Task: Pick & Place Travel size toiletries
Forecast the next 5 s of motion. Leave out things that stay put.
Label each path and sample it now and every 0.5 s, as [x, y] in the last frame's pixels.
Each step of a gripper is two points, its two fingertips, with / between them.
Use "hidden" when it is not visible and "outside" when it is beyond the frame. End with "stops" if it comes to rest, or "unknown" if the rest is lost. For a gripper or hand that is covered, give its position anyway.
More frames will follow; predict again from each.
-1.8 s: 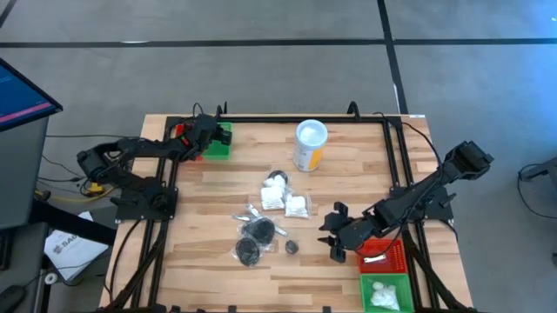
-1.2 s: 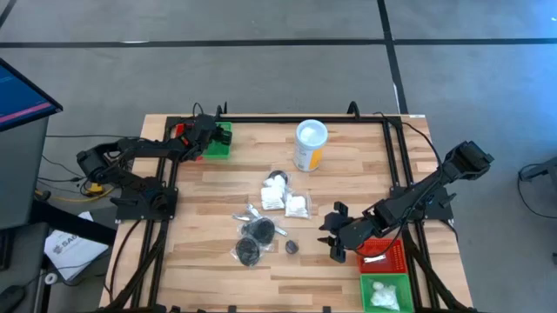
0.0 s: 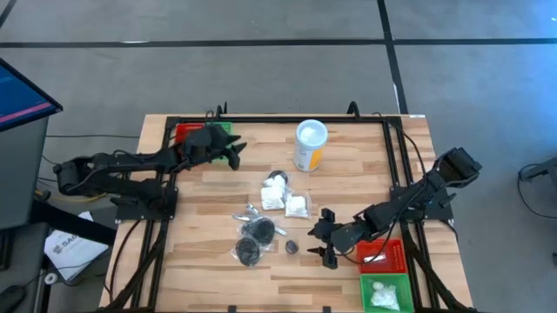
dark gray deodorant bottle: [292, 248] [292, 248] [292, 248] [291, 248] [287, 250] [287, 250] [288, 252] [286, 243] [287, 223] [288, 205] [288, 201]
robot's left gripper: [241, 137]/[247, 143] [250, 155]/[254, 162] [253, 163]/[256, 171] [253, 164]/[257, 172] [253, 164]/[257, 172] [253, 164]/[257, 172] [253, 164]/[257, 172] [254, 165]/[257, 173] [256, 166]/[258, 174] [259, 174]/[260, 183] [262, 182]/[261, 192]
robot's right gripper: [307, 250]/[308, 235] [302, 250]/[302, 235] [299, 251]/[298, 236] [289, 258]/[288, 242] [284, 258]/[283, 243] [283, 256]/[283, 247] [284, 258]/[283, 250] [282, 247]/[280, 239] [284, 225]/[283, 216] [286, 204]/[286, 195] [285, 201]/[284, 191]

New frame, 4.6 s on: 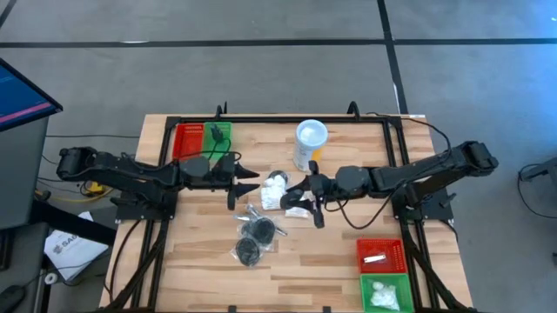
robot's left gripper: [260, 176]/[261, 185] [264, 183]/[263, 194] [273, 188]/[272, 198] [282, 192]/[282, 202] [282, 202]/[281, 213] [285, 198]/[283, 210] [286, 191]/[285, 205] [287, 192]/[285, 206] [300, 196]/[299, 210] stops

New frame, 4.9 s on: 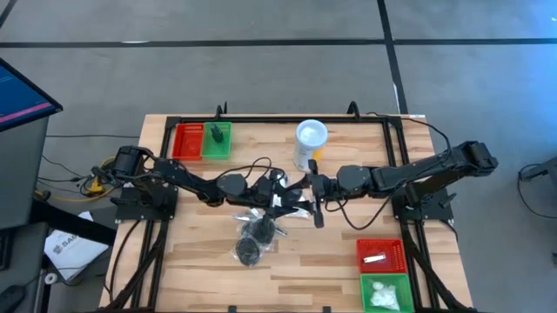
dark gray deodorant bottle: [290, 197] [285, 196] [257, 179] [234, 157] [222, 142] stops
robot's left gripper: [300, 198]/[299, 209] [293, 195]/[293, 206] [261, 176]/[265, 185] [235, 155]/[242, 160] [223, 144]/[231, 148] [218, 141]/[227, 144] [216, 142]/[225, 146] [215, 142]/[224, 145] stops
robot's right gripper: [285, 203]/[285, 191] [286, 201]/[285, 185] [291, 194]/[291, 178] [292, 204]/[291, 188] [294, 211]/[292, 195] stops

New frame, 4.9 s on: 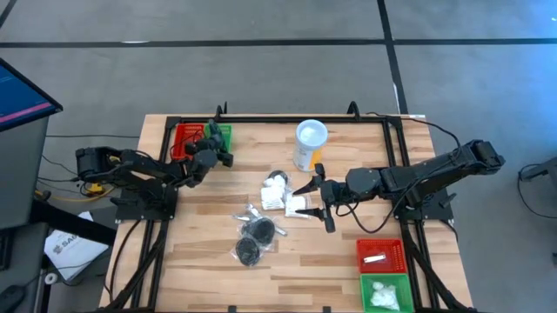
bag of cotton swabs: [272, 198] [272, 198] [272, 198] [272, 198] [273, 198] [273, 198] [274, 198] [276, 199] [278, 200] [280, 199] [286, 200]
robot's left gripper: [212, 138]/[225, 142] [221, 142]/[233, 147] [241, 159]/[249, 167] [247, 169]/[254, 178] [261, 178]/[266, 188] [264, 185]/[268, 195] [269, 188]/[271, 193] [272, 193]/[272, 193] [274, 195]/[274, 195] [270, 193]/[270, 193] [275, 192]/[275, 192]
robot's right gripper: [295, 211]/[292, 195] [295, 212]/[293, 196] [297, 213]/[295, 198] [298, 213]/[295, 198] [299, 216]/[297, 200] [300, 218]/[298, 203] [300, 218]/[298, 203] [301, 219]/[299, 204] [303, 219]/[301, 204] [299, 213]/[298, 198] [297, 207]/[297, 192]

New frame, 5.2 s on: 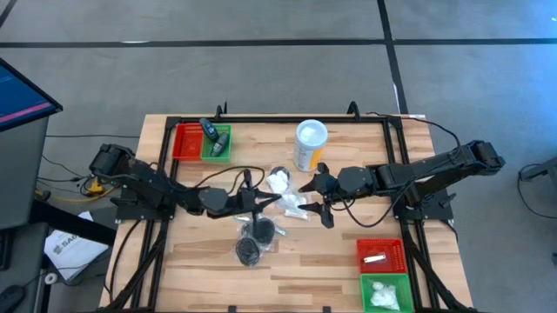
bag of cotton swabs: [290, 201] [292, 201] [294, 201] [294, 202] [310, 218] [331, 238] [351, 258] [372, 276] [385, 286] stops
robot's right gripper: [297, 206]/[297, 192] [298, 206]/[298, 192] [298, 199]/[298, 198] [299, 198]/[299, 198] [304, 204]/[304, 204] [328, 229]/[328, 229] [354, 257]/[354, 257] [376, 273]/[376, 273] [391, 284]/[391, 284] [397, 287]/[397, 287] [394, 287]/[394, 287]

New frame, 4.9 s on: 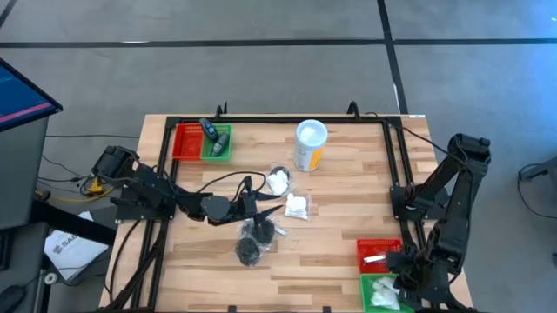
robot's right gripper: [394, 287]/[394, 287] [391, 288]/[391, 284] [382, 287]/[382, 278] [356, 267]/[357, 256] [334, 238]/[336, 230] [320, 224]/[324, 216] [315, 214]/[319, 208] [313, 210]/[317, 204] [304, 210]/[308, 205] [305, 209]/[305, 209] [304, 213]/[304, 213]

